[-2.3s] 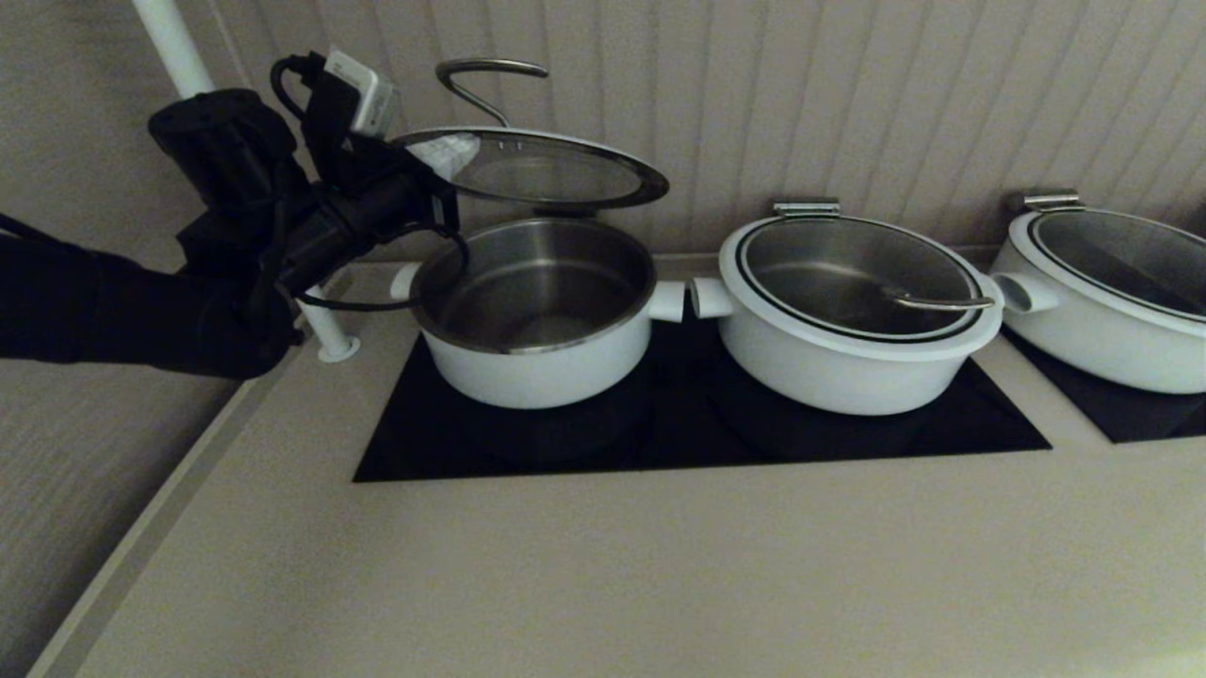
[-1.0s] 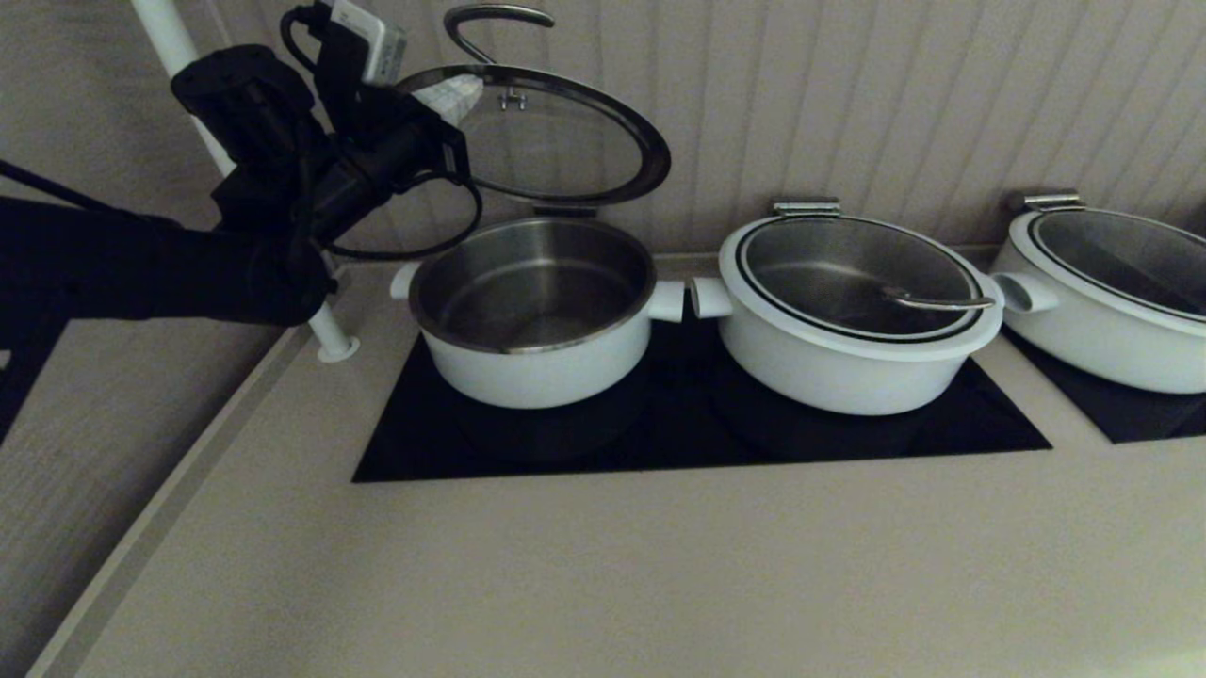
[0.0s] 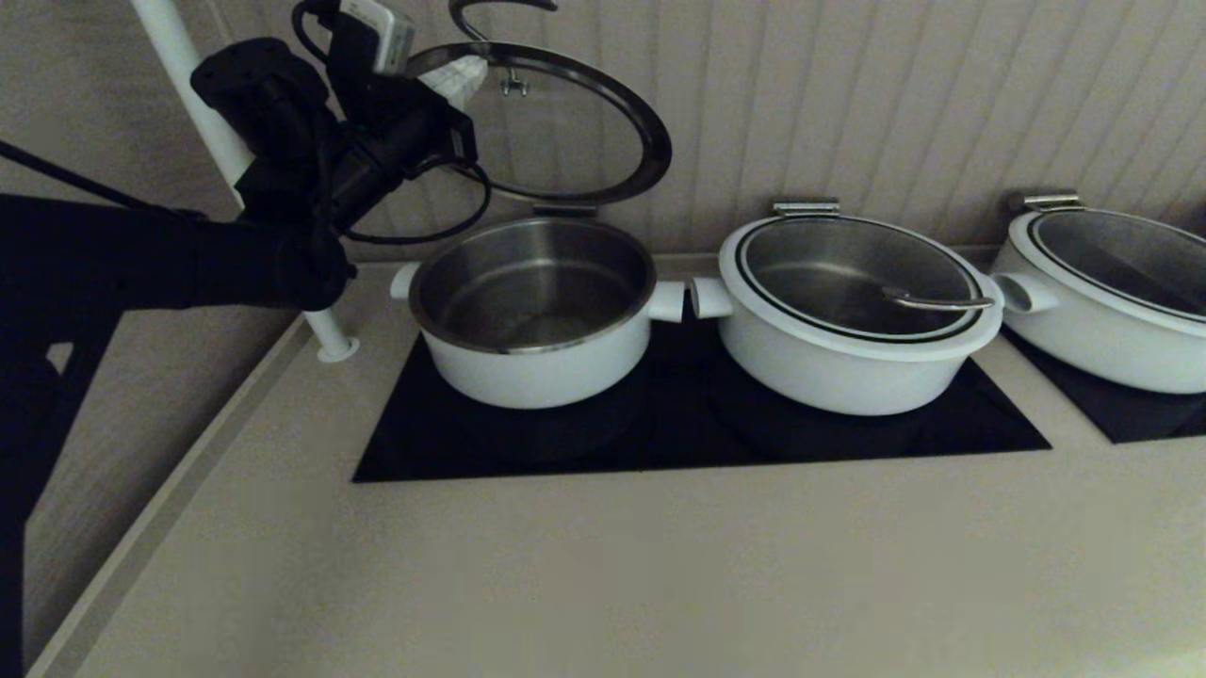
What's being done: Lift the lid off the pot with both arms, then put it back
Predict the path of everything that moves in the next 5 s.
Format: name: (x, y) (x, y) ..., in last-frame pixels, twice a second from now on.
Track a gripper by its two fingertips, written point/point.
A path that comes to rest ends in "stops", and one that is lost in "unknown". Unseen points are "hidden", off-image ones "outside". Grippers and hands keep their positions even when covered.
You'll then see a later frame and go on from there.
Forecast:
robot's left gripper: (477, 49)/(479, 51) (475, 84)/(477, 85) (465, 104)/(468, 106) (445, 116)/(448, 117) (429, 82)/(432, 83) (430, 45)/(433, 47) (442, 21)/(445, 22) outside (443, 2)/(446, 4) (452, 23)/(455, 24) (454, 28)/(457, 30)

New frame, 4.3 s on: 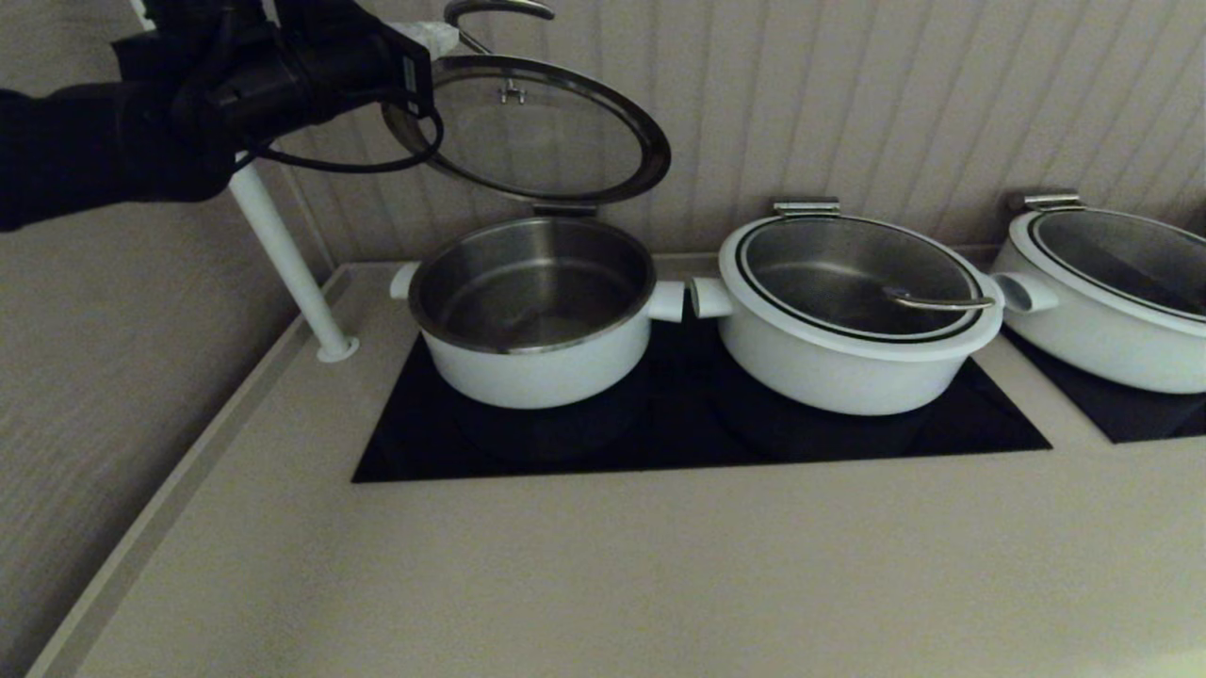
glass pot lid with metal handle: (528, 124) (528, 125) (528, 126) (528, 128) (528, 132) (528, 144) (528, 158) (528, 172) (528, 182) (528, 191) (528, 201)
robot's left gripper: (449, 16)/(452, 18) (454, 28)/(457, 29) (453, 25)/(455, 26) (450, 30)/(453, 32) (450, 44)/(453, 46) (455, 64)/(458, 66) (457, 81)/(460, 82) (458, 103)/(461, 104) (462, 118)/(464, 120) (461, 142)/(464, 144) (461, 164)/(464, 165)

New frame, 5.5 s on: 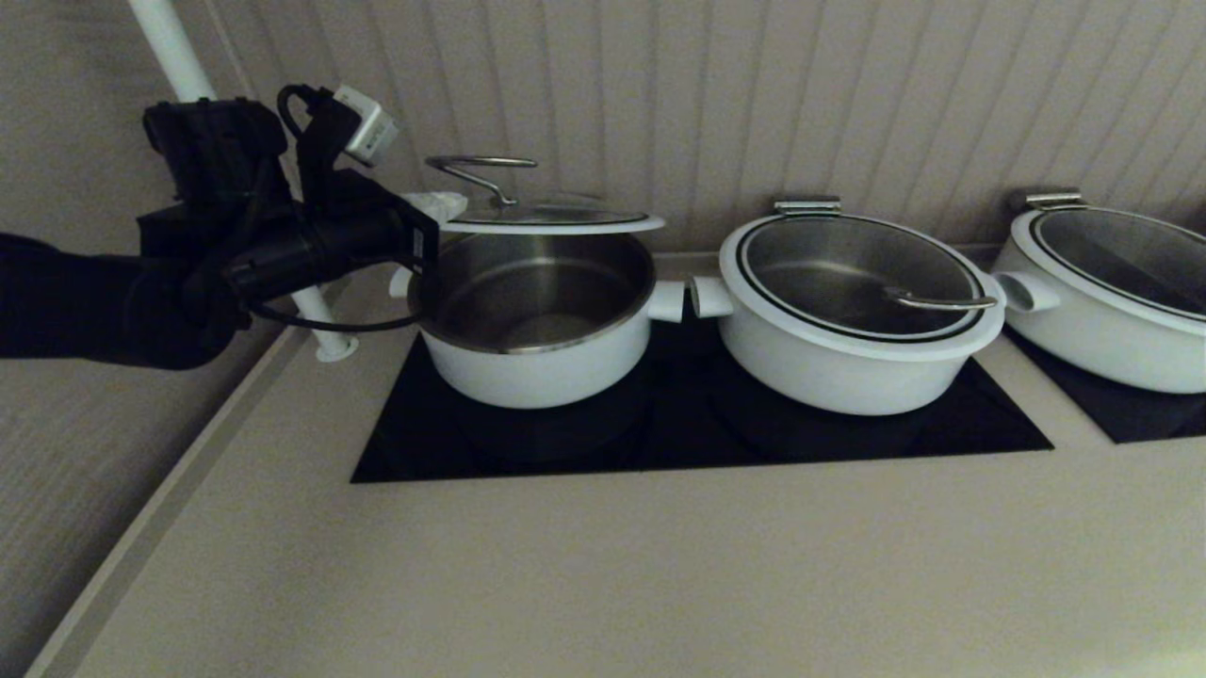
glass pot lid with metal handle: (528, 213) (528, 223) (528, 237) (528, 249) (530, 258) (530, 260) (531, 271) stops
robot's left gripper: (463, 187)/(465, 188) (463, 205)/(465, 206) (464, 229)/(467, 231) (464, 248)/(466, 249) (466, 268)/(468, 269) (468, 269)/(471, 271) (475, 291)/(477, 292) (478, 309)/(480, 310) (472, 327)/(474, 328) (469, 329)/(471, 330) (461, 331)/(463, 333)

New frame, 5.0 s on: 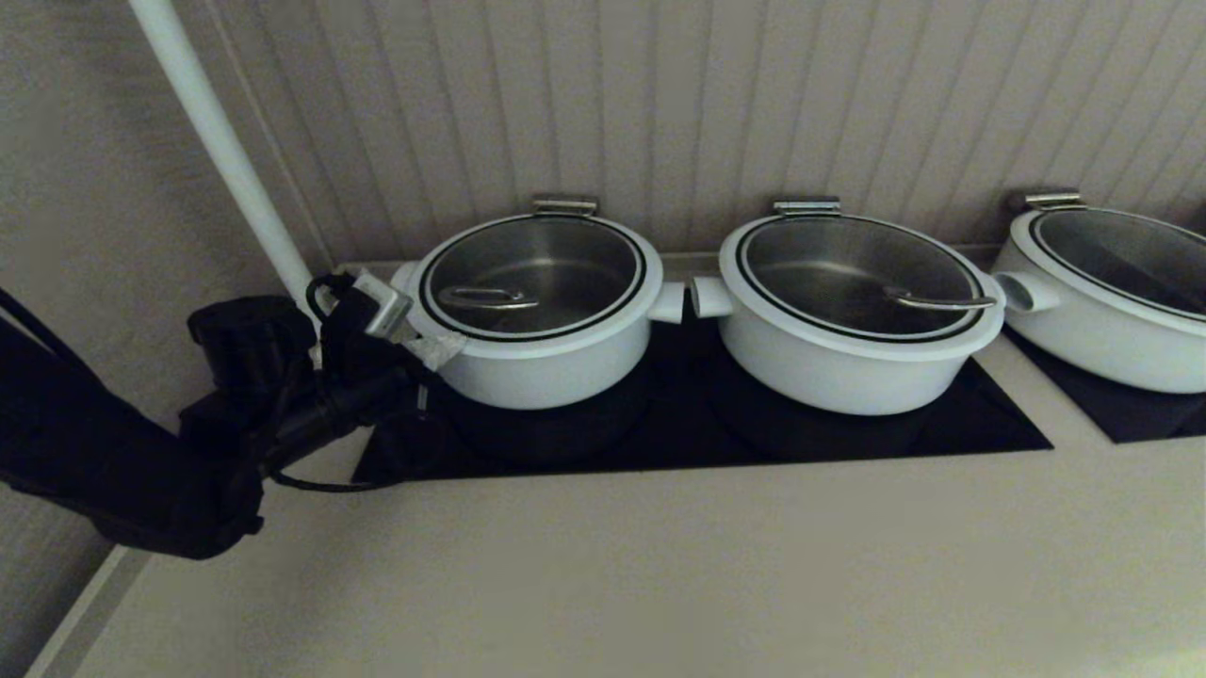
robot's left gripper: (461, 331)/(463, 333) (436, 320)/(438, 321) (400, 309)/(403, 310) (358, 309)/(361, 310) (285, 370)/(289, 371) (212, 487)/(216, 489) (127, 629)/(132, 630) outside outside stops

